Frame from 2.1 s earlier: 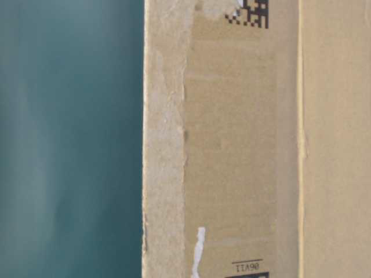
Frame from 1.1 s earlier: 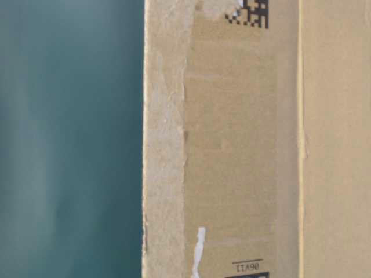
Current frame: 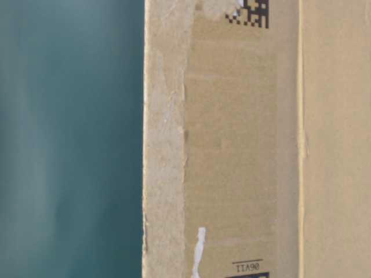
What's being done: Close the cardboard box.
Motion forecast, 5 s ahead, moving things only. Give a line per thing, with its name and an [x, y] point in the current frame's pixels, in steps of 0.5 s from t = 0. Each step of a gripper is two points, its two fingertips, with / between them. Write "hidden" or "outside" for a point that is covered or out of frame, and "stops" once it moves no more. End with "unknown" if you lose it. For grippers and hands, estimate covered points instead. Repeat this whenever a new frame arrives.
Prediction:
cardboard box: [270, 139] [270, 139] [270, 139] [270, 139] [270, 139] [270, 139] [270, 139] [270, 139] [270, 139] [273, 139] [282, 139]
left gripper: outside outside outside [210, 177]/[207, 176] [220, 133]/[217, 131] [229, 121]/[226, 120] [233, 120]/[229, 119] stops
right gripper: outside outside [233, 79]/[230, 80] [234, 79]/[231, 81] [234, 79]/[230, 81] [233, 78]/[230, 80] [238, 77]/[234, 79] [250, 76]/[247, 78] outside outside [221, 40]/[215, 43]

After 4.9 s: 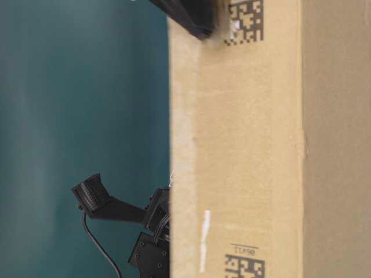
cardboard box: [278, 139] [294, 141] [290, 141] [290, 141] [290, 141] [291, 141] [293, 141] [294, 141] [301, 141] [304, 141] [304, 141]
left gripper: [234, 122]/[230, 120] [234, 122]/[230, 120] [206, 123]/[202, 121] [198, 134]/[195, 134] [190, 146]/[188, 148] [193, 153]/[191, 154] [200, 158]/[198, 158] [207, 164]/[205, 162] [235, 174]/[232, 171] [250, 179]/[248, 175] [247, 182]/[243, 179]
right gripper: [208, 36]/[202, 39] [270, 57]/[263, 60] [270, 59]/[263, 63] [269, 60]/[263, 64] [269, 62]/[262, 65] [268, 62]/[262, 66] [268, 63]/[261, 66] [267, 64]/[261, 67] [264, 67]/[257, 70] [255, 72]/[249, 75] [250, 75]/[244, 78]

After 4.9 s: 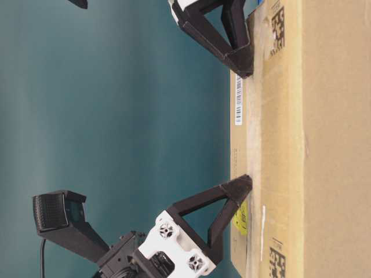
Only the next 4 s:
left gripper: [250, 179]/[248, 175] [228, 197]/[223, 193] [235, 226]/[228, 223] [253, 232]/[245, 229] [257, 233]/[249, 231] stops

